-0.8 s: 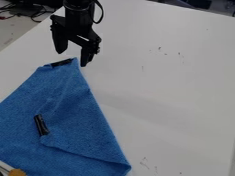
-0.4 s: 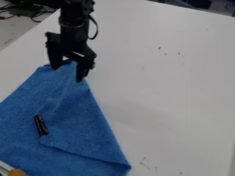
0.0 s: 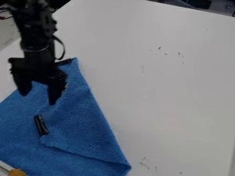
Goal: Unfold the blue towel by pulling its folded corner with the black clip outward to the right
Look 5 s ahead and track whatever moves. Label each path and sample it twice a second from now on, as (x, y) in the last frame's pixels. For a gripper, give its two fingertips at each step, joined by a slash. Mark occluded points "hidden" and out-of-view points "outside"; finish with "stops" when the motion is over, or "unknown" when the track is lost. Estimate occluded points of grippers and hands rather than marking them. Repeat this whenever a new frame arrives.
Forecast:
blue towel with black clips: (57, 127) (57, 127) (57, 127) (57, 127) (56, 127) (58, 127) (64, 127) (71, 126) (77, 126) (79, 126) (79, 126)
black robot gripper: (24, 96)/(52, 105) (18, 120)/(46, 128) (26, 128)/(54, 132) (34, 127)/(48, 131) (39, 126)/(44, 127) (52, 105)/(57, 107) (92, 95)/(97, 96) (132, 84)/(136, 85) (153, 82)/(158, 83) (152, 79)/(168, 87) (145, 77)/(170, 91)

